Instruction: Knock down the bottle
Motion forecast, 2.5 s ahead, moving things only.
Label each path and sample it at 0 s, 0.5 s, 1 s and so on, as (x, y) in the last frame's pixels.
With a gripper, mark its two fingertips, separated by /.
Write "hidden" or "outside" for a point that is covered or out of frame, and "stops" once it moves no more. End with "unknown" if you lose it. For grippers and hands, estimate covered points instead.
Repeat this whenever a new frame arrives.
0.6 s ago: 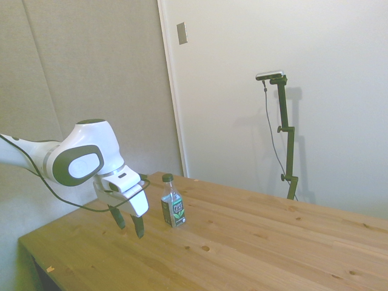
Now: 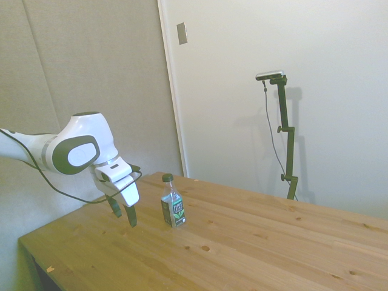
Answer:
clear plastic tea bottle with green label: (173, 204) (173, 204) (173, 204) (173, 204) (179, 202) (187, 199)
robot gripper: (119, 217)/(133, 227) (137, 197)/(149, 207) (144, 195)/(153, 202) (151, 193)/(156, 197) (165, 189)/(168, 191) (181, 185)/(182, 186)

